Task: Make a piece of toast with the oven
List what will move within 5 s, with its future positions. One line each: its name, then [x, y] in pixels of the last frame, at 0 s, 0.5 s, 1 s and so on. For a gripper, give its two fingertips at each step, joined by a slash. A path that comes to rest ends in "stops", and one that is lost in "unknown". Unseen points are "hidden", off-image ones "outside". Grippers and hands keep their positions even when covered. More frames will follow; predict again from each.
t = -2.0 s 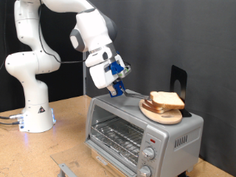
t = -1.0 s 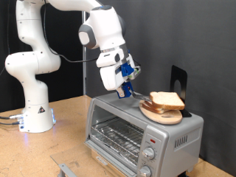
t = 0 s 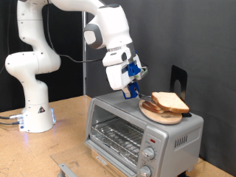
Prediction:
slice of white bread: [170, 102] [172, 101] [172, 99] [170, 95] [167, 91] [163, 94] [161, 97] [161, 97] stops
metal spatula with black handle and blue block: [135, 91] [137, 91] [137, 90] [136, 87] [131, 84] [127, 86] [124, 91] [125, 94] [125, 94] [126, 94] [126, 91]
gripper: [130, 96]/[135, 91] [131, 95]/[136, 90] [133, 94]/[138, 90] [132, 92]/[135, 88] [128, 87]/[131, 83] [122, 91]/[125, 87] [118, 95]/[123, 91] [119, 98]/[124, 94] [121, 99]/[125, 95] [120, 98]/[124, 93] [118, 95]/[123, 91]

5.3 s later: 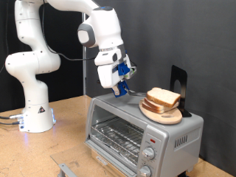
slice of white bread: [163, 97] [164, 98] [165, 99] [165, 99] [166, 99] [168, 99] [171, 98] [163, 92] [154, 81] [142, 80] [123, 83]
metal spatula with black handle and blue block: [125, 89] [127, 90] [129, 91] [133, 92] [137, 92] [141, 93] [145, 93] [138, 91] [128, 81] [116, 81] [96, 84]
gripper: [119, 94]/[124, 89] [120, 93]/[125, 89] [122, 95]/[128, 91] [127, 96]/[132, 91] [130, 97]/[136, 92] [134, 97]/[139, 92] [139, 97]/[144, 93] [135, 98]/[139, 94] [124, 86]/[128, 82] [117, 86]/[119, 81] [93, 89]/[95, 84]

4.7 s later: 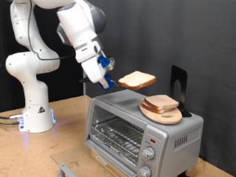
slice of white bread: [137, 80] [114, 84] [100, 87] [87, 101] [78, 120] [71, 140] [74, 141] [90, 139] [104, 133] [105, 130] [107, 131]
metal spatula with black handle and blue block: [110, 82] [86, 86] [71, 88] [56, 100] [48, 116] [41, 134] [45, 135] [60, 134] [75, 129] [77, 126] [79, 125]
gripper: [108, 87]/[109, 82] [83, 90]/[85, 85] [67, 93]/[70, 88] [54, 103]/[57, 98] [37, 128]/[42, 122] [35, 139]/[40, 132] [37, 140]/[41, 134] [57, 140]/[60, 134] [74, 134]/[75, 129] [75, 130]/[75, 126] [78, 129]/[77, 124]

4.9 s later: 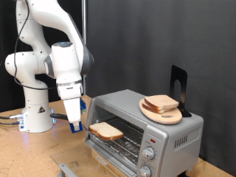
slice of white bread: [106, 131] [110, 129] [107, 137] [107, 140] [112, 136] [118, 133] [121, 132] stops
metal spatula with black handle and blue block: [79, 125] [83, 124] [76, 133] [70, 138] [76, 133] [82, 130] [86, 128] [79, 130] [66, 131] [59, 127] [57, 111]
gripper: [77, 129]/[77, 125] [81, 128]/[79, 124] [77, 137]/[74, 133] [68, 142]/[65, 138] [73, 139]/[71, 134] [81, 134]/[78, 130] [85, 132]/[82, 127] [80, 134]/[77, 129] [65, 136]/[63, 130] [58, 132]/[57, 126] [55, 118]/[55, 111]

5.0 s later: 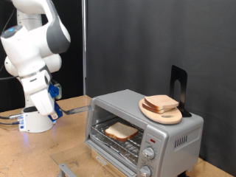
metal spatula with black handle and blue block: [57, 111] [60, 93] [78, 81] [99, 70] [117, 67] [125, 75] [125, 85] [124, 88] [124, 90] stops
gripper: [55, 118]/[55, 111] [59, 99]/[59, 93] [77, 88]/[76, 82] [99, 74]/[97, 70] [118, 69]/[115, 66] [124, 79]/[121, 75] [122, 92]/[120, 88] [122, 97]/[119, 91] [121, 95]/[117, 87] [119, 84]/[115, 76] [116, 78]/[112, 68]

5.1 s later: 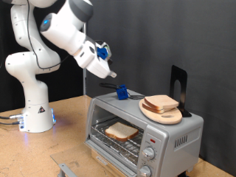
gripper: [114, 75]/[111, 64] [105, 72]/[106, 59] [87, 79]/[94, 61] [81, 80]/[89, 61] [70, 93]/[81, 73] [63, 100]/[75, 79] [59, 98]/[69, 76] [40, 120]/[52, 98] [37, 145]/[52, 124] [41, 166]/[56, 145] [53, 167]/[65, 147]

